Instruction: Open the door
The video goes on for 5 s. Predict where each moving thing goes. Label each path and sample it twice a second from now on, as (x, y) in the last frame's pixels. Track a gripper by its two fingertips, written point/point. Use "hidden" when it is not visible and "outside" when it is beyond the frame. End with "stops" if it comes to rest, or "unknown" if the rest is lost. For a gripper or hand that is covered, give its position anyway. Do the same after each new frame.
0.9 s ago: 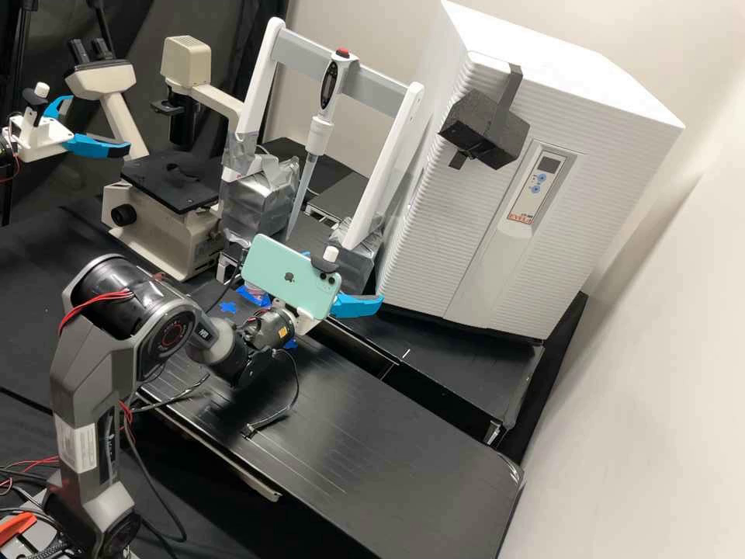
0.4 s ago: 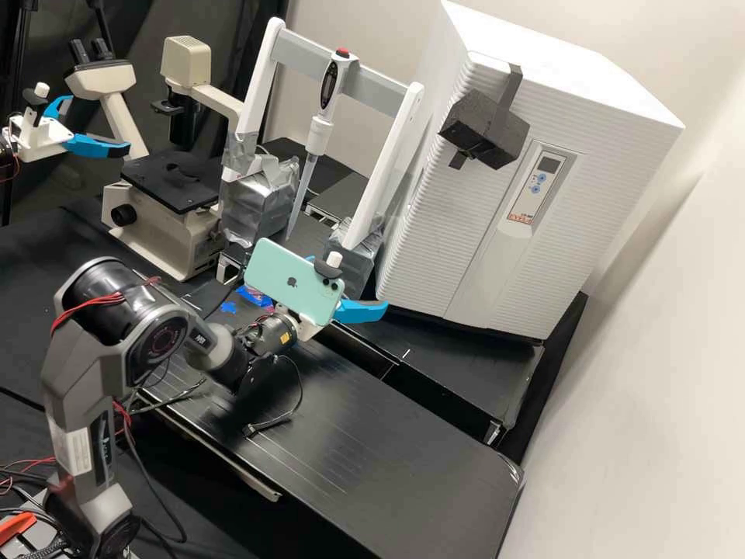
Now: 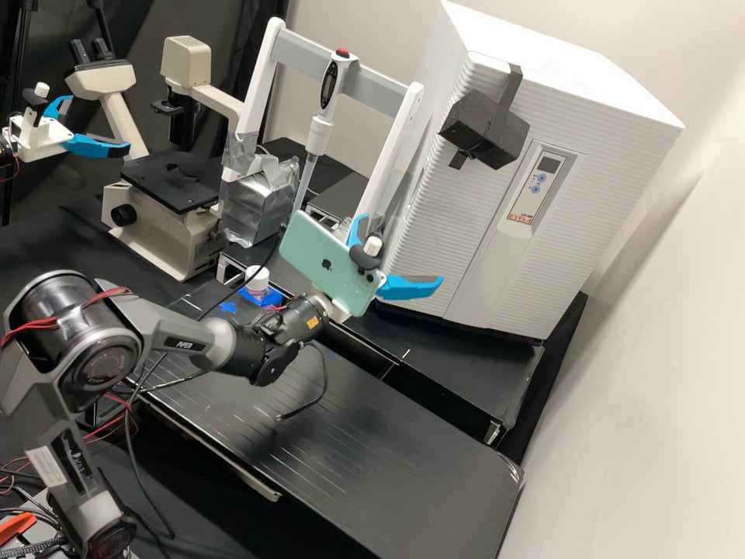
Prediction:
white incubator door: (512, 204) (512, 204) (512, 204) (512, 204) (512, 204) (512, 204) (512, 204) (513, 205) (514, 206) (521, 214) (538, 233)
right gripper: (368, 215)/(443, 277) (403, 176)/(477, 243) (409, 170)/(484, 233) (414, 174)/(482, 231) (419, 176)/(476, 221) (418, 176)/(466, 212) (420, 181)/(459, 208) (421, 183)/(458, 208) (422, 186)/(457, 207) (431, 204)/(459, 223) (462, 246)/(480, 264)

